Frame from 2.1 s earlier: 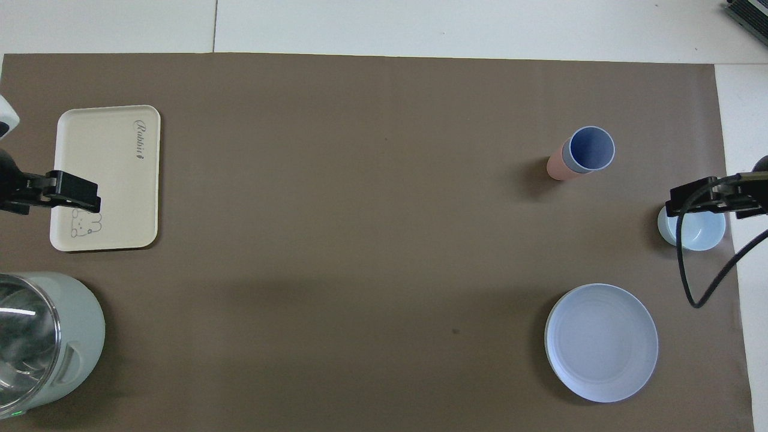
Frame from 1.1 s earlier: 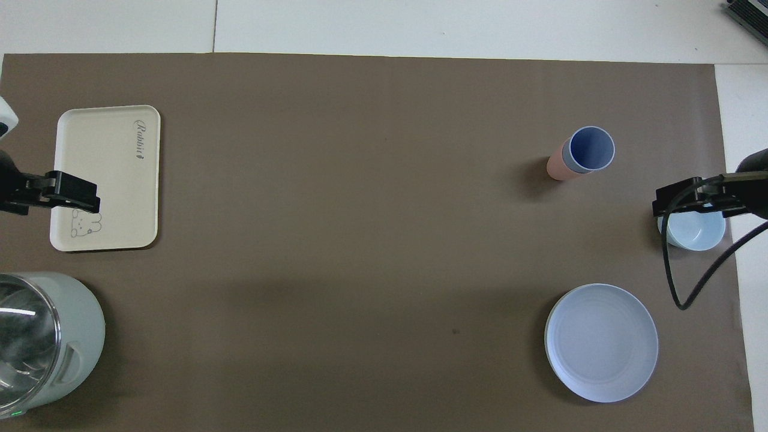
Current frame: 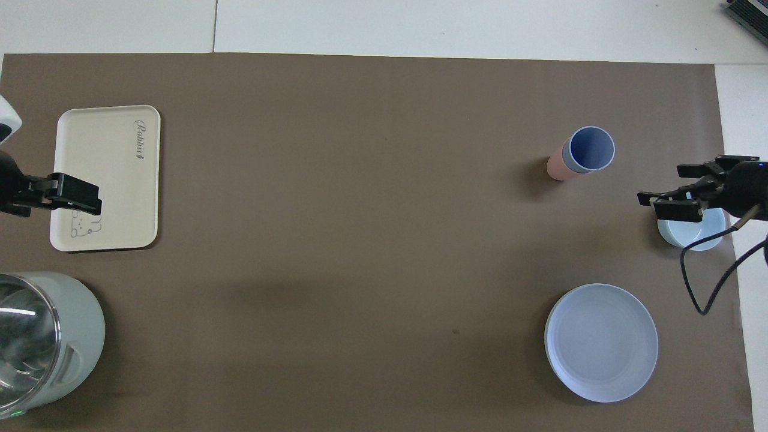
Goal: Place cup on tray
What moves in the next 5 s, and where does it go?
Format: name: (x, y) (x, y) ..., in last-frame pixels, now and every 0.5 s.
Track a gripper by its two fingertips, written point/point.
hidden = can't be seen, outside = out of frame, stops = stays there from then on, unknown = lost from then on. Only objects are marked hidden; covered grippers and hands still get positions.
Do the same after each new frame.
blue cup: (582, 154) (582, 154) (582, 154) (580, 153) (585, 143) (584, 141) (521, 149) (456, 168) (401, 188) stops
pink cup: (574, 158) (574, 158) (574, 158) (571, 158) (575, 150) (580, 154) (531, 168) (475, 184) (425, 199) stops
robot's left gripper: (95, 207)/(28, 209) (90, 210)/(24, 214) (88, 213)/(22, 217) (88, 213)/(22, 217) (90, 213)/(24, 217) (100, 212)/(33, 214) (140, 197)/(82, 201) (230, 159)/(190, 182) (334, 151)/(307, 174) (350, 151)/(328, 175) (369, 191)/(360, 198)
robot's right gripper: (676, 169)/(640, 196) (617, 158)/(594, 189) (596, 152)/(573, 181) (581, 144)/(559, 172) (583, 133)/(562, 160) (604, 130)/(581, 161) (542, 145)/(511, 179) (458, 170)/(426, 210) (431, 178)/(400, 221) stops

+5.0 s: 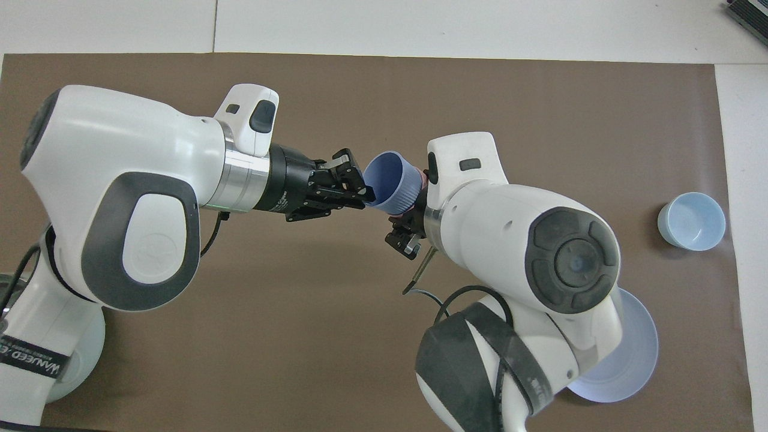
blue cup: (398, 186) (399, 188) (382, 178) (216, 122) (68, 135) (61, 149) (65, 156) (74, 160) stops
pink cup: (422, 198) (423, 199) (424, 196) (437, 185) (544, 132) (588, 128) (598, 140) (594, 151) (584, 157) stops
robot's left gripper: (370, 192)/(361, 199) (368, 196)/(366, 198) (337, 164)/(335, 166) (177, 121)/(175, 123) (28, 134)/(26, 135) (27, 151)/(25, 151) (33, 162)/(31, 163) (43, 166)/(42, 167) (45, 166)/(43, 167) (44, 163)/(40, 166) (42, 156)/(35, 162)
robot's right gripper: (427, 176)/(397, 218) (428, 179)/(398, 220) (428, 173)/(398, 214) (448, 161)/(415, 200) (553, 112)/(517, 143) (605, 110)/(576, 135) (603, 124)/(581, 152) (602, 137)/(583, 165) (591, 142)/(573, 170) (617, 133)/(595, 165) (676, 145)/(648, 175)

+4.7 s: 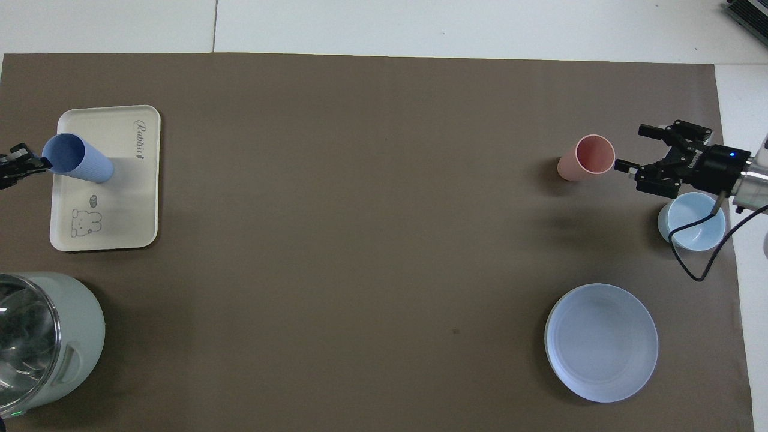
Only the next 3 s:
robot's left gripper: (44, 162)/(39, 166) (41, 149)/(33, 156) (36, 143)/(27, 149) (78, 163)/(63, 164) (93, 168)/(59, 168) (117, 151)/(54, 153) (112, 151)/(49, 152)
robot's right gripper: (637, 130)/(614, 162) (698, 156)/(664, 182) (680, 174)/(627, 186) (702, 204)/(636, 203) (744, 219)/(674, 213) (744, 221)/(674, 216) (736, 226)/(666, 222)

